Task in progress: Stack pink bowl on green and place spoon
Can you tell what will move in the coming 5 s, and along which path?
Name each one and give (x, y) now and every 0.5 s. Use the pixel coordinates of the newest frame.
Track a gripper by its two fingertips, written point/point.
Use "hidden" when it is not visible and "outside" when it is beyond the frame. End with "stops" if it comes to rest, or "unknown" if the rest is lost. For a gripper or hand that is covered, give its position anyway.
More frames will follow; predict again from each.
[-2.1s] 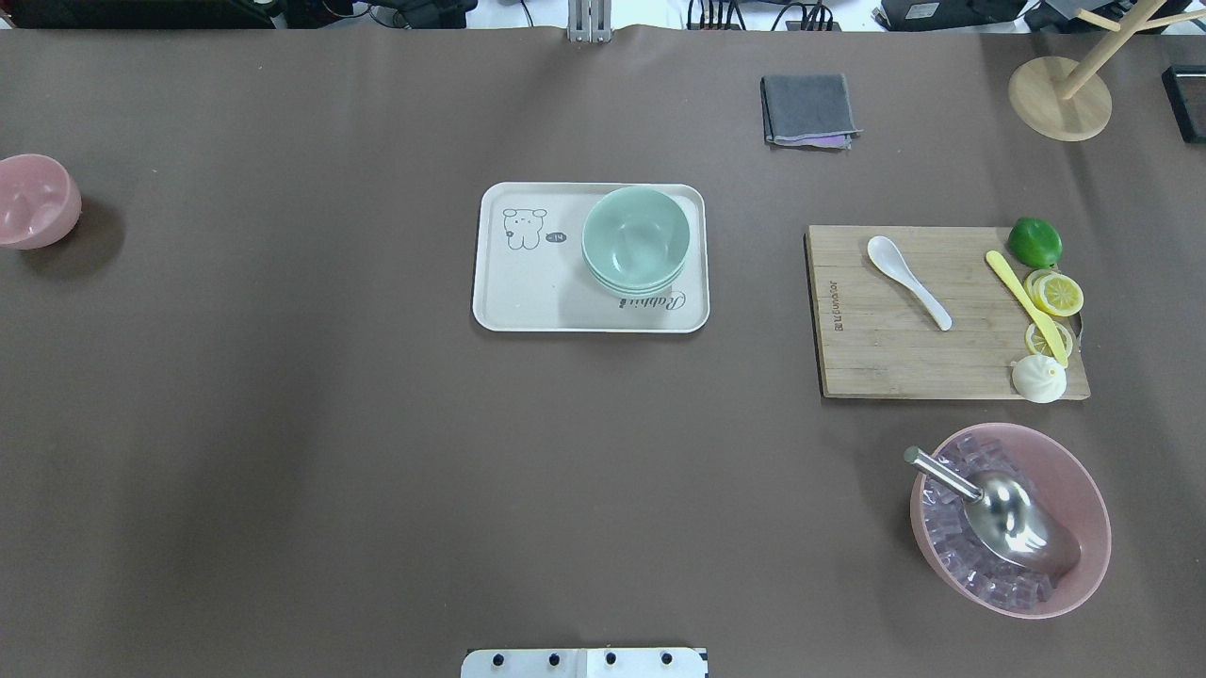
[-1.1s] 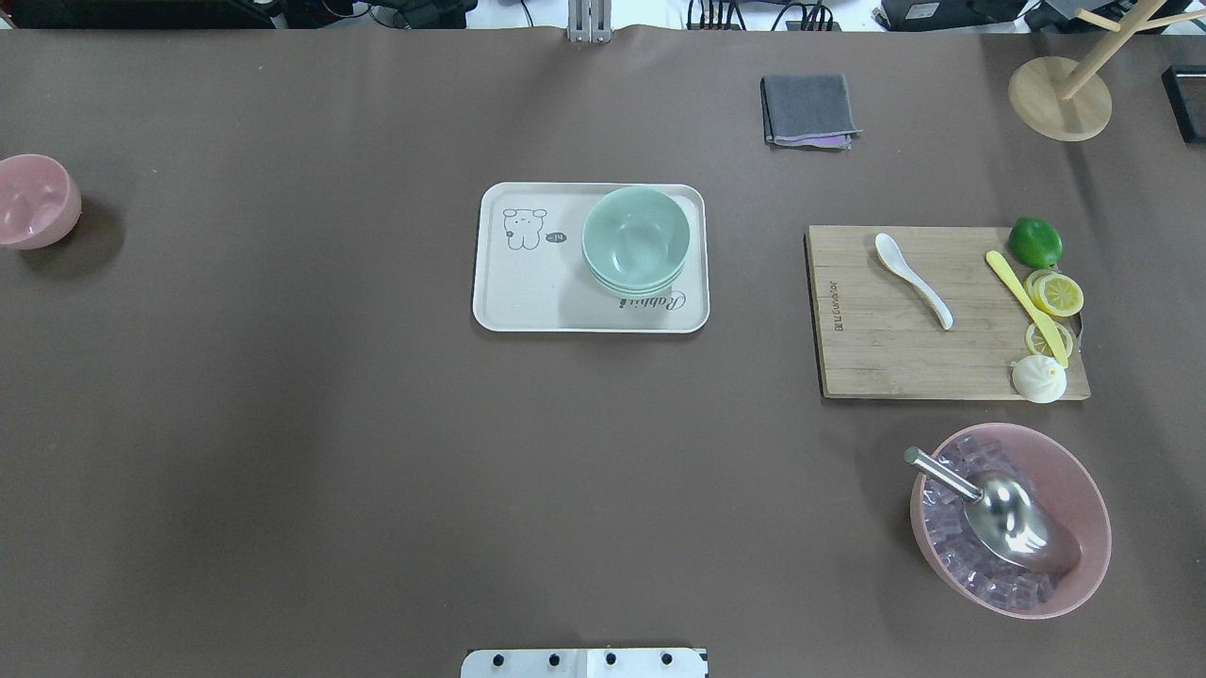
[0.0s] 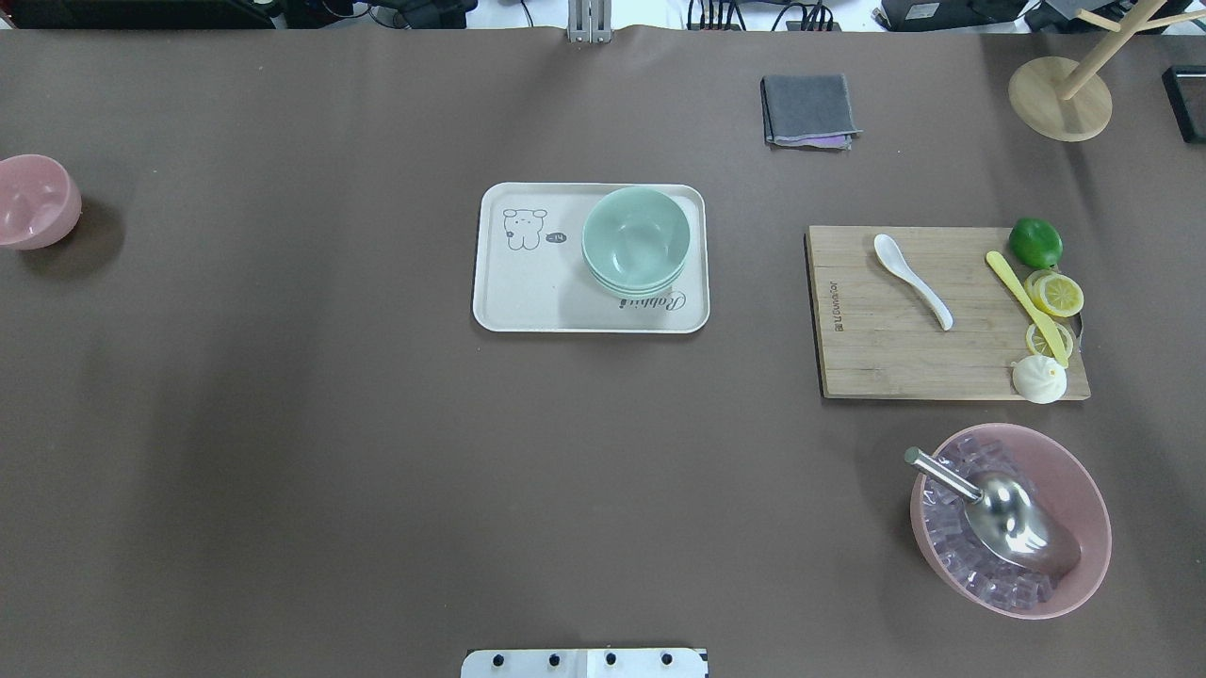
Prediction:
robot's right gripper: outside outside outside outside outside outside (1204, 216)/outside (1200, 217)/outside stops

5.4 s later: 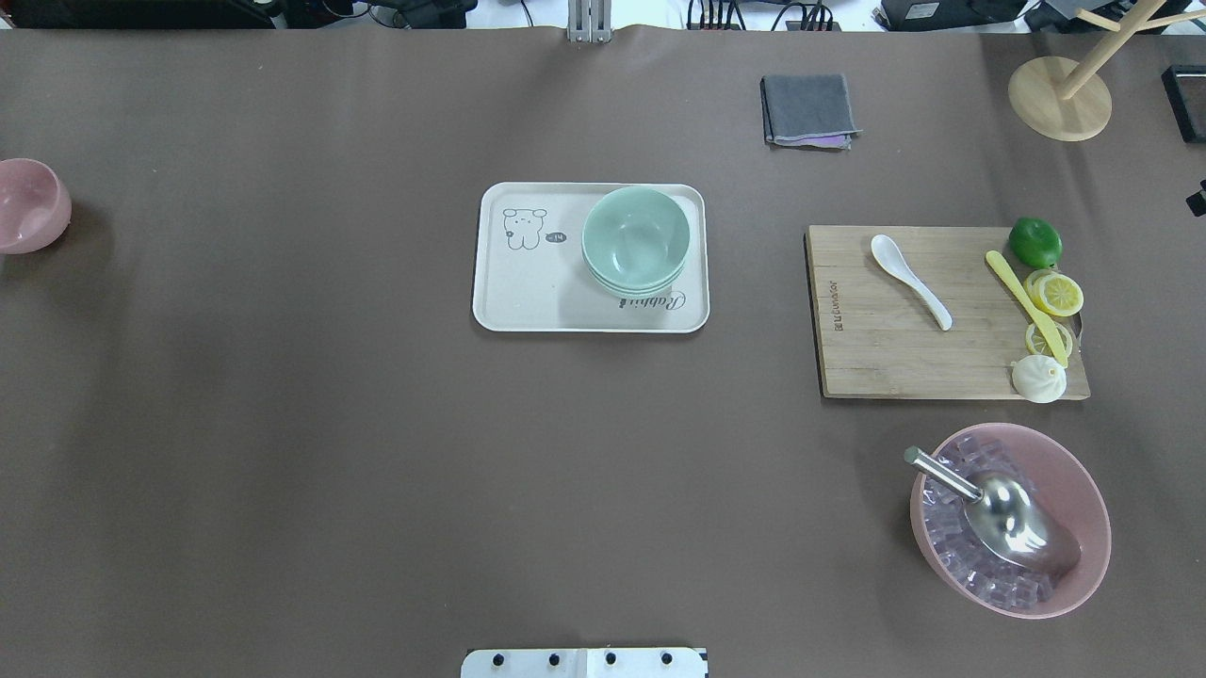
small pink bowl: (21, 205) (85, 176) (150, 147) (215, 118) (389, 146) (570, 177) (620, 201) (636, 219) (635, 232) stops
robot's left gripper: outside outside (4, 187)/(7, 186) (156, 147)/(159, 146) (408, 191)/(411, 190) (536, 223)/(539, 221) (578, 249)/(581, 248) (572, 251)/(575, 250) (583, 271)/(586, 270) stops

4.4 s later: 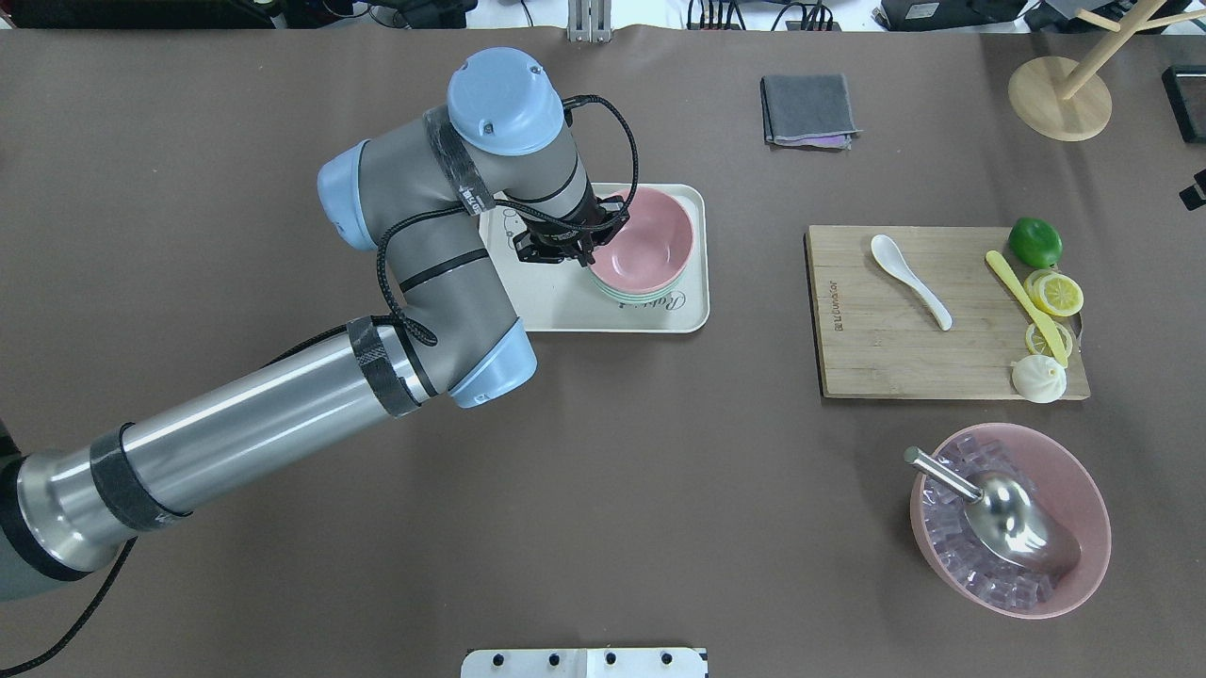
robot's left gripper: (586, 275)/(589, 274) (583, 272)/(586, 271) (556, 268)/(598, 255) (385, 222)/(453, 208) (124, 169)/(191, 172) outside outside outside stops
robot's right gripper: (1189, 202)/outside (1188, 201)/outside (1186, 200)/outside (1154, 204)/outside (1116, 213)/(1187, 188) (1059, 216)/(1130, 195) (958, 248)/(1017, 224) (910, 288)/(959, 259) (907, 299)/(945, 276) (909, 305)/(938, 287) (915, 300)/(927, 293)

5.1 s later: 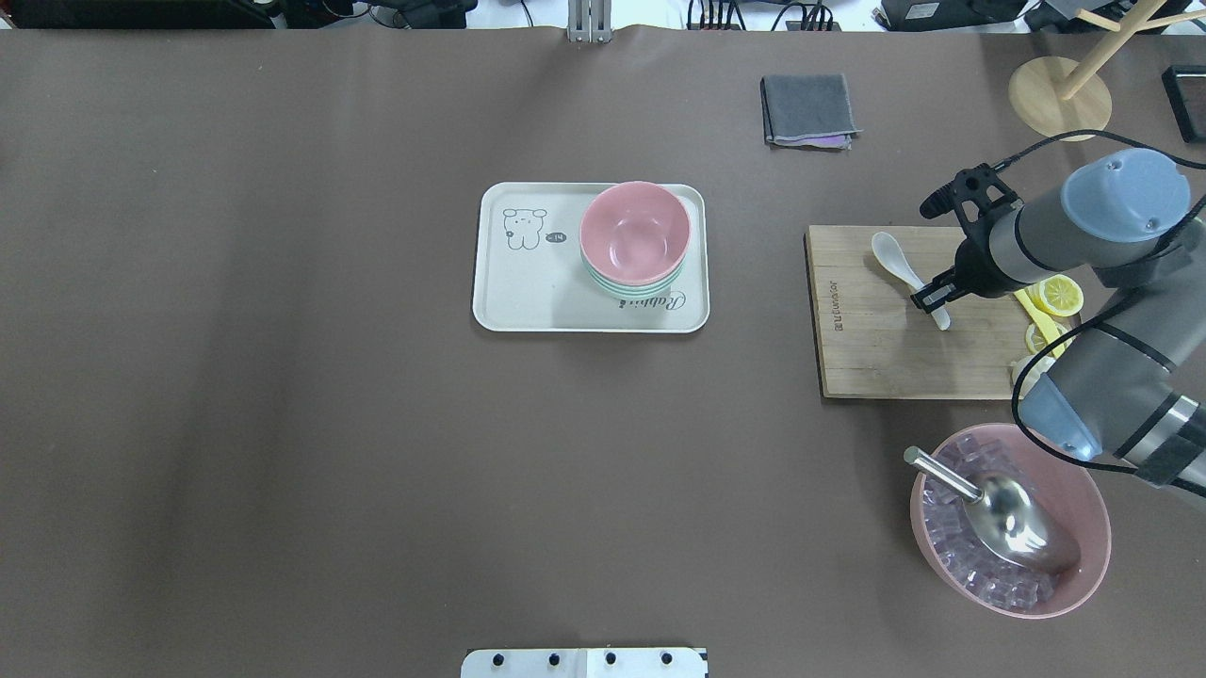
white ceramic spoon: (908, 275) (883, 246) (793, 237) (651, 227) (620, 250) (633, 262) stops
robot's right gripper: (916, 298)/(925, 292) (886, 268)/(896, 263) (785, 233)/(798, 229) (644, 227)/(658, 227) (615, 249)/(629, 249) (635, 259)/(649, 259) (621, 255)/(670, 256) (654, 221)/(726, 222) (790, 149)/(864, 155) (1055, 118)/(1135, 118) outside

